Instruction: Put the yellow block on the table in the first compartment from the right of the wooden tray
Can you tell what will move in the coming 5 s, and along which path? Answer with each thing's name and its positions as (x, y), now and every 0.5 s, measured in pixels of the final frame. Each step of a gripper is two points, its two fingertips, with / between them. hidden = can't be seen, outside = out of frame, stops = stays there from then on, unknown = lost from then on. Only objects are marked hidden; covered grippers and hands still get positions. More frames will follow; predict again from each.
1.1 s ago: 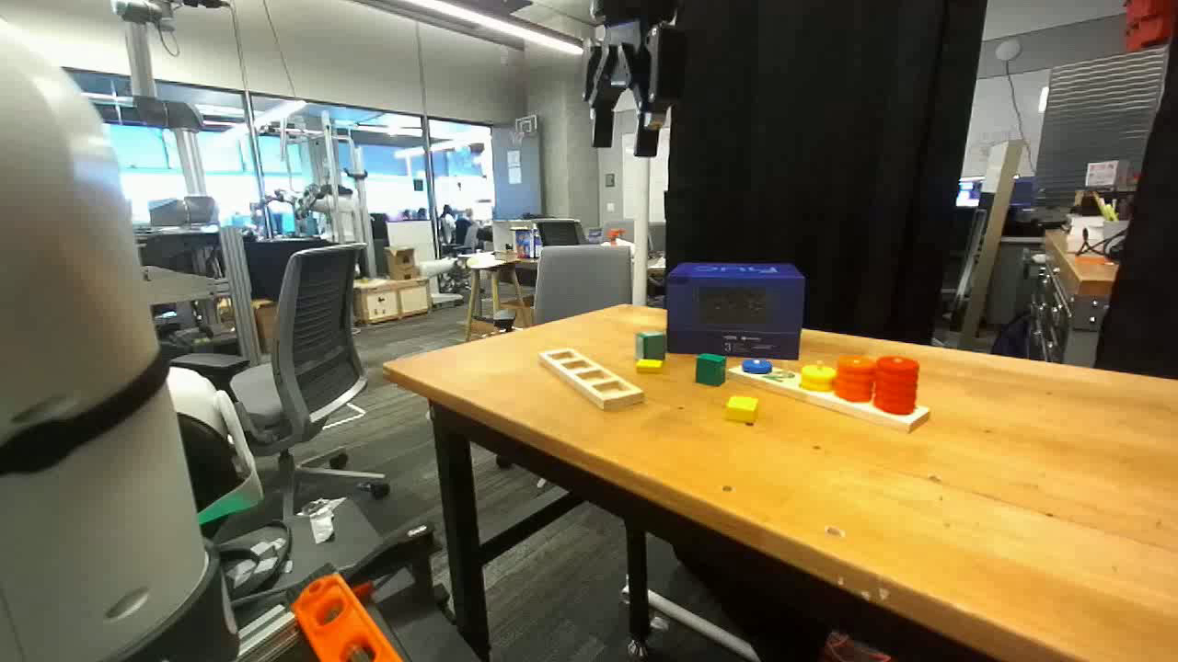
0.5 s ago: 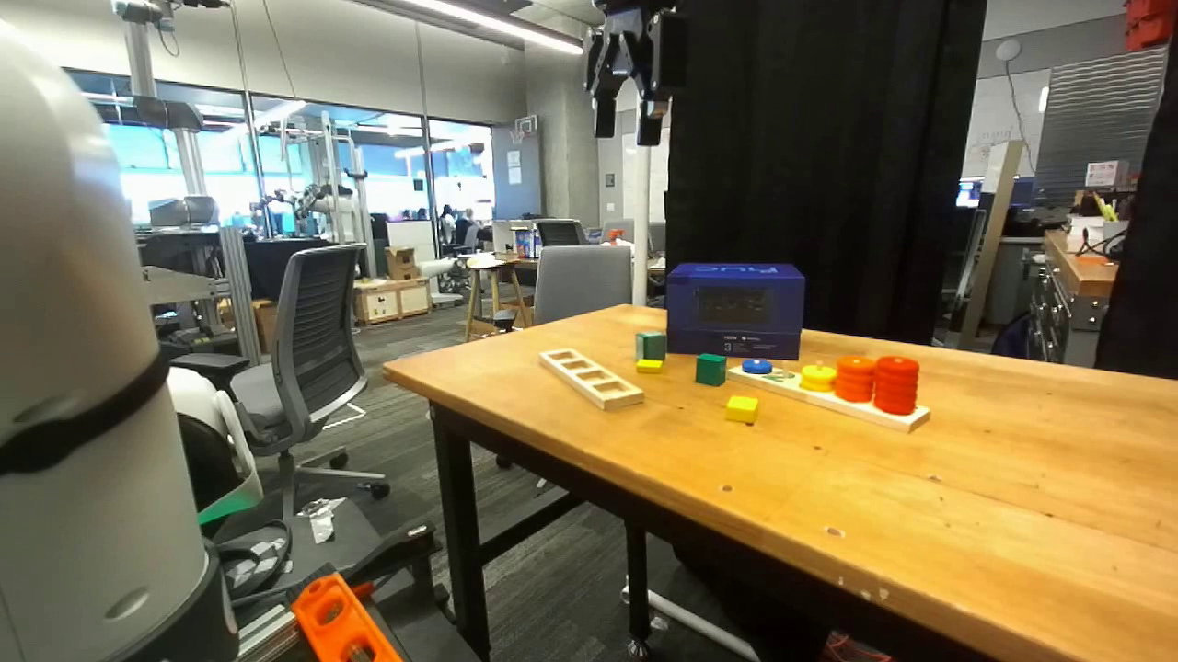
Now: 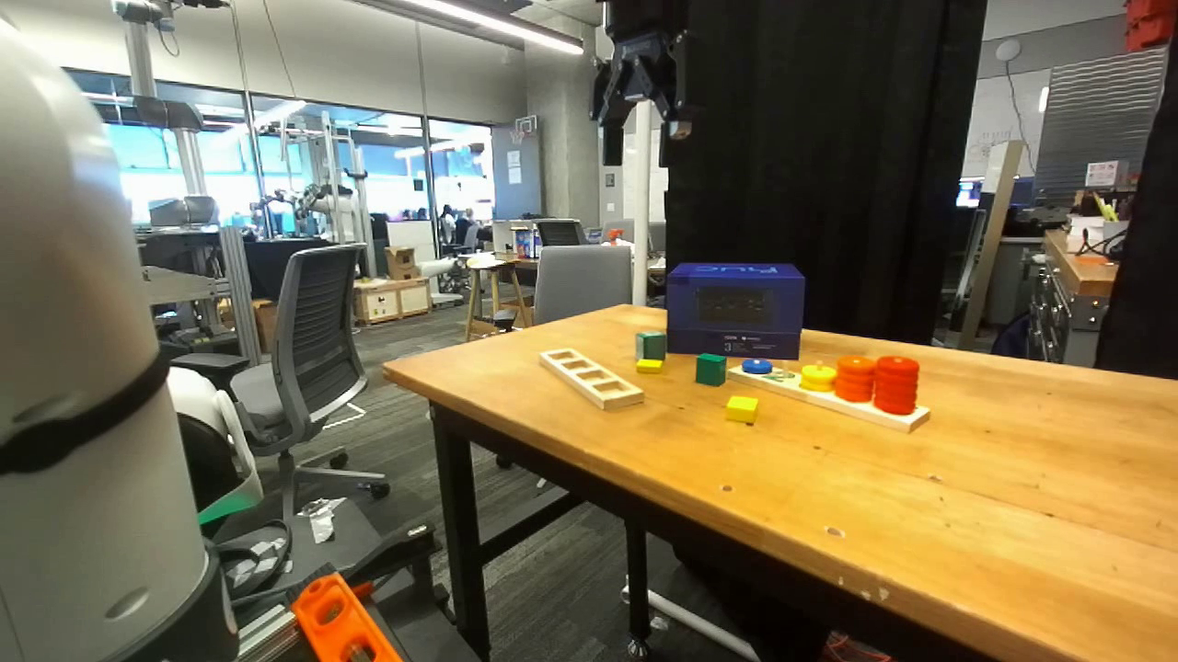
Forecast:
yellow block: (742, 408) (742, 408) (742, 408) (742, 408) (742, 408) (742, 408) (748, 409) (764, 410) (764, 406) (731, 382) (668, 376)
gripper: (671, 166)/(616, 166) (706, 232)/(631, 234) (750, 293)/(664, 293) (786, 339)/(697, 334) (811, 389)/(721, 379) (808, 416)/(722, 405) (806, 423)/(739, 414) (787, 416)/(758, 412) (784, 411)/(755, 407) (750, 388)/(723, 385) (682, 380)/(657, 378)

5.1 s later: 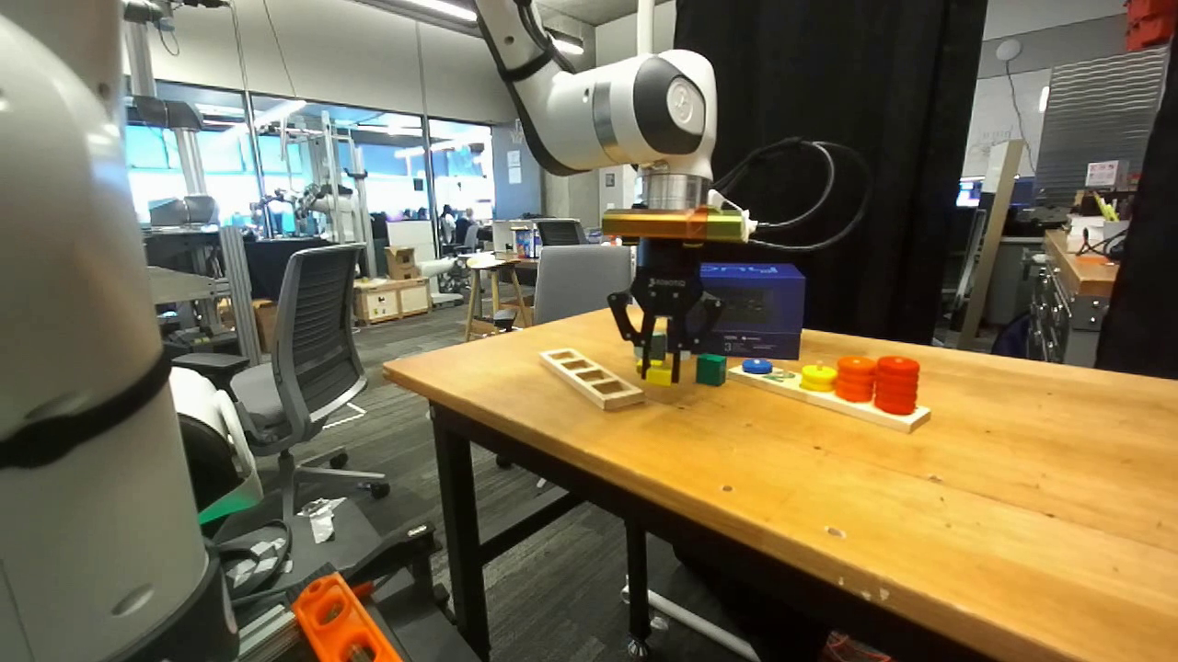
yellow block: (659, 375) (638, 373) (623, 369) (608, 370) (603, 376) (604, 381) (608, 379) (614, 380) stops
gripper: (675, 380)/(650, 378) (652, 378)/(627, 376) (637, 372)/(613, 371) (622, 371)/(598, 370) (615, 379)/(591, 378) (614, 383)/(590, 382) (617, 382)/(593, 382) (620, 379)/(596, 379) (641, 368)/(583, 368) (648, 353)/(581, 352) (664, 272)/(582, 269)

